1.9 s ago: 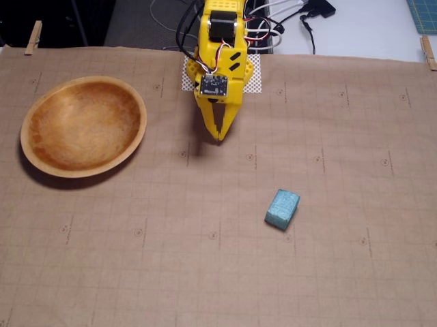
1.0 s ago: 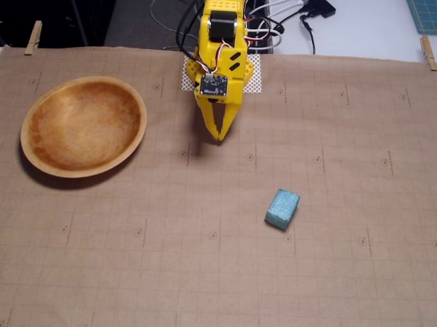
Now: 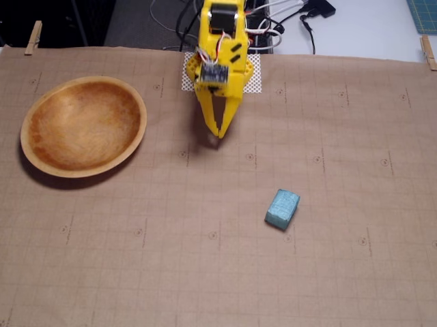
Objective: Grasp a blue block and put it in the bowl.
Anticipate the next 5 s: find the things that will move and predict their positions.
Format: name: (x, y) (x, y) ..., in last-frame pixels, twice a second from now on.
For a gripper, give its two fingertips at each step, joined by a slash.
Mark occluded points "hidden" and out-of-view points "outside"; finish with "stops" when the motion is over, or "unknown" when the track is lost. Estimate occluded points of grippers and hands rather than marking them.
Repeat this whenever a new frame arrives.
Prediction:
gripper: (219, 137)/(219, 137) (219, 130)/(219, 130) (252, 127)/(252, 127) (273, 138)/(242, 146) (273, 141)/(227, 152) (282, 147)/(241, 160) (294, 165)/(252, 179) (300, 175)/(253, 189) (304, 172)/(240, 192) (305, 186)/(242, 203) (312, 191)/(249, 209)

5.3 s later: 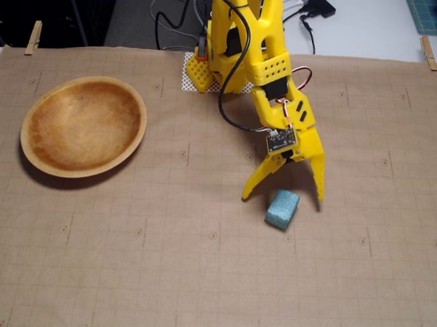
blue block: (282, 209) (282, 209) (282, 209) (282, 209) (282, 210) (288, 210) (296, 209) (298, 196) (262, 158) (191, 135) (130, 114)
gripper: (316, 193)/(253, 211) (308, 212)/(244, 224) (305, 215)/(241, 225) (305, 210)/(241, 217) (304, 209)/(255, 215) (305, 212)/(286, 214) (304, 211)/(289, 213) (308, 197)/(292, 201) (276, 161)/(259, 164) (190, 143)/(175, 139) (141, 124)/(129, 116)

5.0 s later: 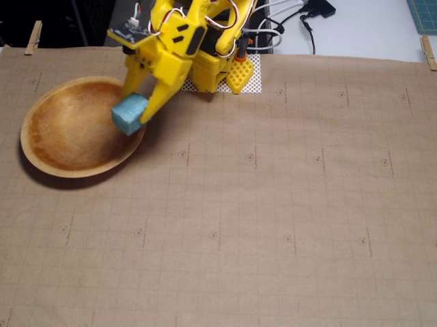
blue block: (130, 114) (113, 99) (115, 110) (118, 115) (108, 111) (93, 121) (77, 127) (73, 125) (79, 127) stops
gripper: (141, 124)/(129, 116) (121, 110)/(113, 100) (122, 120)/(115, 111) (124, 125)/(117, 116) (113, 121)/(109, 112) (96, 134)/(92, 124) (81, 136)/(78, 127) (80, 136)/(78, 126) (81, 136)/(75, 111) (81, 136)/(75, 107) (75, 138)/(63, 109)

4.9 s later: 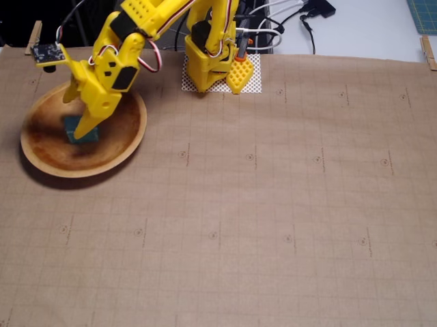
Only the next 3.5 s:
gripper: (76, 137)/(65, 108) (90, 147)/(65, 121) (174, 174)/(127, 162) (246, 181)/(205, 181) (231, 151)/(231, 151) (222, 141)/(222, 141) (221, 146)/(221, 146) (221, 139)/(221, 139)

